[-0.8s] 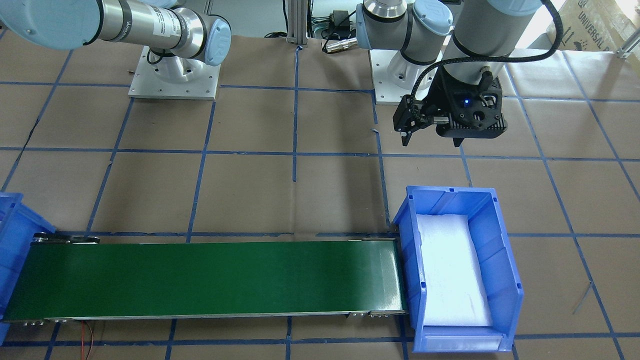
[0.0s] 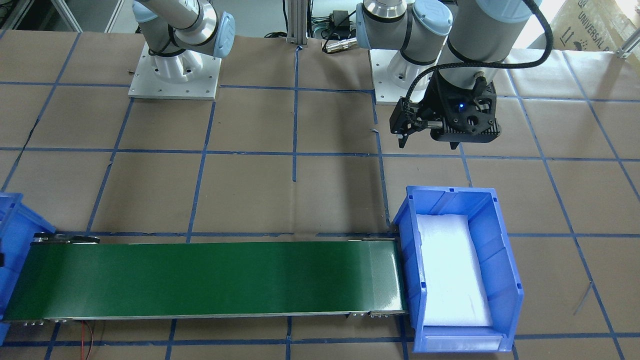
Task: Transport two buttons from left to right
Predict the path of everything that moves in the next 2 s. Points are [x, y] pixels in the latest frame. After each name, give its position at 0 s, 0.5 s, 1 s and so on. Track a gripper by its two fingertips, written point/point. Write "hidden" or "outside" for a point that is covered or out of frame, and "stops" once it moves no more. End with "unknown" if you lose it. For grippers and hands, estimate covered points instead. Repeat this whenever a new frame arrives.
robot's right gripper: outside [102, 194]/[38, 210] [188, 138]/[133, 151] [209, 144]/[156, 147] [204, 151]/[150, 152]

